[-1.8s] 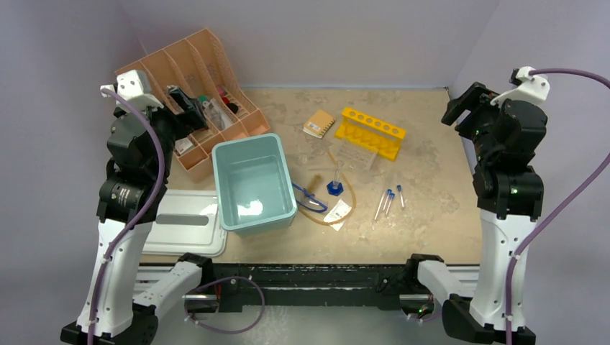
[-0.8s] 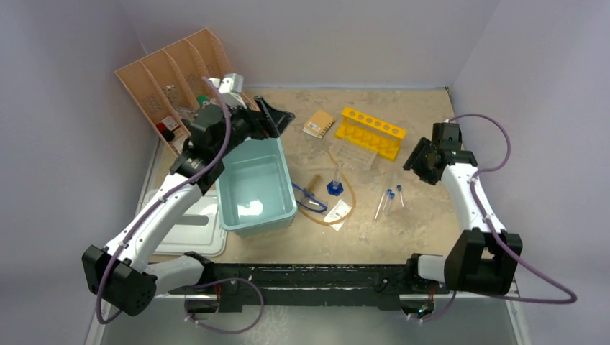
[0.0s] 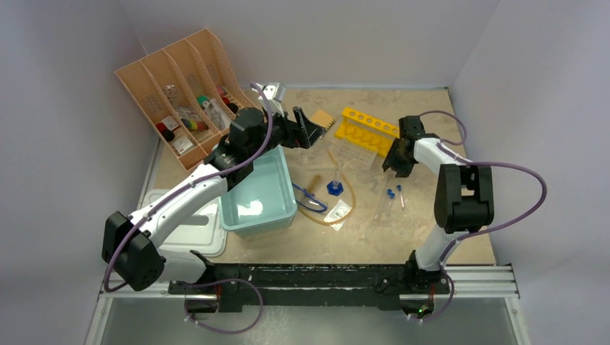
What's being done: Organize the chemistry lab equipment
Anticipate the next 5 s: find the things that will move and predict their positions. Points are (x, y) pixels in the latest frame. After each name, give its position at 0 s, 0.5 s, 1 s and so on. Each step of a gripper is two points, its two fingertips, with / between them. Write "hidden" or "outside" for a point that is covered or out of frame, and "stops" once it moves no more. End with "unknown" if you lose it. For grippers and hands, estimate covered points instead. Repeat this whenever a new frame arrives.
long clear glass test tube: (382, 199) (382, 199) (381, 198) (379, 195) (380, 180) (382, 158) (372, 163) (362, 159) (350, 142) (347, 145) (345, 145)
robot's left gripper: (303, 125)/(324, 129) (299, 124)/(321, 127) (296, 125)/(319, 128) (296, 128)/(317, 128) (305, 132)/(325, 131) (357, 164)/(375, 165) (371, 170)/(377, 171) (361, 169)/(364, 172) (343, 157)/(345, 161) (339, 157)/(342, 160) (338, 154)/(340, 157)
robot's right gripper: (385, 171)/(395, 175) (384, 173)/(391, 177) (383, 176)/(391, 180) (386, 179)/(390, 181) (393, 159)/(396, 161) (392, 128)/(396, 130) (383, 130)/(386, 132) (370, 131)/(380, 137) (359, 123)/(368, 130) (354, 126)/(358, 130) (354, 129)/(356, 131)

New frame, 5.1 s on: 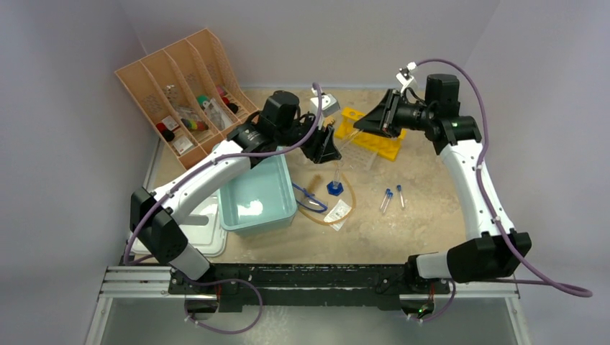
long clear glass test tube: (346, 144) (378, 107) (374, 95) (360, 99) (357, 104) (355, 108) (354, 110) (352, 115) stops
robot's left gripper: (334, 147)/(341, 156) (302, 113)/(323, 120) (292, 106)/(314, 106) (291, 111)/(313, 111) (291, 112)/(313, 113) (290, 114)/(312, 114) (289, 119)/(311, 119) (289, 119)/(311, 119) (287, 118)/(310, 119) (286, 112)/(309, 114) (296, 104)/(319, 105)
robot's right gripper: (356, 124)/(358, 126) (383, 82)/(387, 83) (371, 84)/(376, 84) (358, 80)/(362, 79) (354, 90)/(358, 90) (358, 97)/(362, 96) (357, 99)/(361, 98) (354, 100)/(367, 99) (366, 86)/(387, 88) (392, 164)/(397, 165) (396, 189)/(406, 194)

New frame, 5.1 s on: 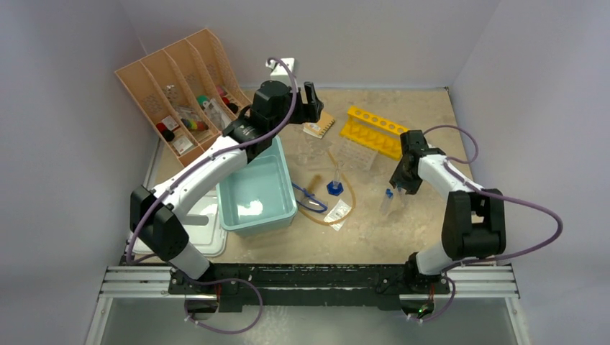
small blue-capped tube: (400, 196) (400, 196) (400, 194) (406, 160) (392, 127) (380, 124) (370, 130) (362, 136) (363, 138) (368, 132) (378, 124)
robot's left gripper: (299, 103)/(322, 104) (305, 104)/(327, 105) (301, 106)/(323, 108) (311, 113)/(331, 115) (357, 128)/(373, 131) (375, 131)/(381, 132) (374, 137)/(375, 138) (359, 144)/(360, 146) (358, 146)/(359, 147) (351, 133)/(358, 143) (320, 112)/(335, 119)
robot's right gripper: (397, 187)/(406, 192) (397, 189)/(404, 191) (399, 187)/(401, 188) (410, 149)/(413, 150) (396, 108)/(398, 109) (381, 112)/(382, 114) (373, 117)/(382, 123) (366, 129)/(369, 132) (363, 130)/(365, 131) (366, 123)/(367, 124) (382, 114)/(385, 115)

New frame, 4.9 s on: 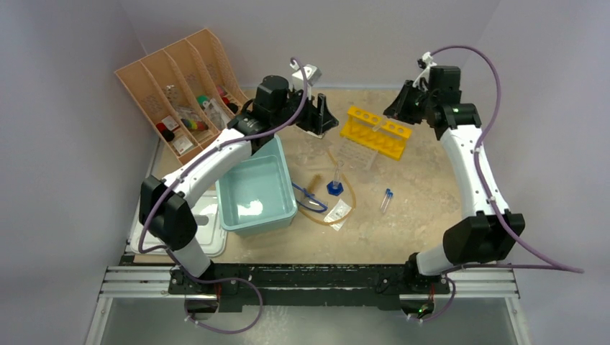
small blue-capped tube: (380, 124) (362, 126) (347, 134) (343, 139) (342, 142) (341, 144) (341, 146) (341, 147) hidden hidden hidden
robot's left gripper: (324, 115)/(338, 122) (298, 98)/(317, 101) (285, 95)/(306, 96) stops
robot's right gripper: (385, 113)/(387, 113) (361, 117)/(363, 117) (344, 119)/(347, 118) (340, 132)/(343, 132) (339, 135)/(341, 134) (338, 136)/(340, 136) (339, 139)/(341, 138) (340, 144)/(342, 143) stops

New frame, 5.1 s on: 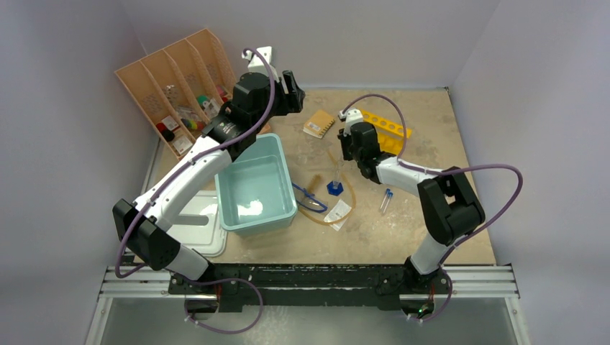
robot's right gripper: (343, 145)/(345, 145) (342, 146)/(345, 145) (342, 151)/(345, 150) (339, 146)/(341, 145) (336, 146)/(338, 145) (337, 148)/(339, 147) (337, 148)/(339, 147) (337, 148)/(339, 147) (338, 149)/(341, 147) (335, 150)/(346, 146) (351, 133)/(364, 132)

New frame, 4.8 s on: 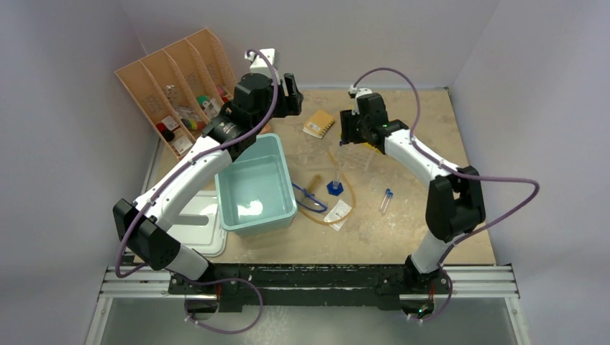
small blue-capped tube: (385, 200) (385, 200) (385, 200) (385, 200) (372, 194) (369, 193) stops
small blue-capped tube: (387, 204) (387, 204) (387, 204) (387, 204) (387, 204) (385, 176) (383, 147) (375, 131) (371, 130) stops
robot's left gripper: (280, 96)/(301, 96) (272, 106)/(293, 106) (279, 127)/(298, 127) (280, 127)/(298, 127) (281, 125)/(299, 125) (292, 127)/(310, 126) (332, 130)/(348, 130) (360, 139)/(370, 139) (358, 132)/(368, 131) (366, 135)/(371, 135) (365, 137)/(371, 138)
robot's right gripper: (343, 137)/(358, 135) (387, 162)/(400, 166) (387, 200)/(395, 203) (387, 198)/(391, 200) (387, 199)/(390, 200) (387, 195)/(389, 195) (386, 138)/(388, 139) (373, 123)/(375, 124) (372, 123)/(374, 124) (368, 124)/(370, 125) (367, 125)/(368, 126)

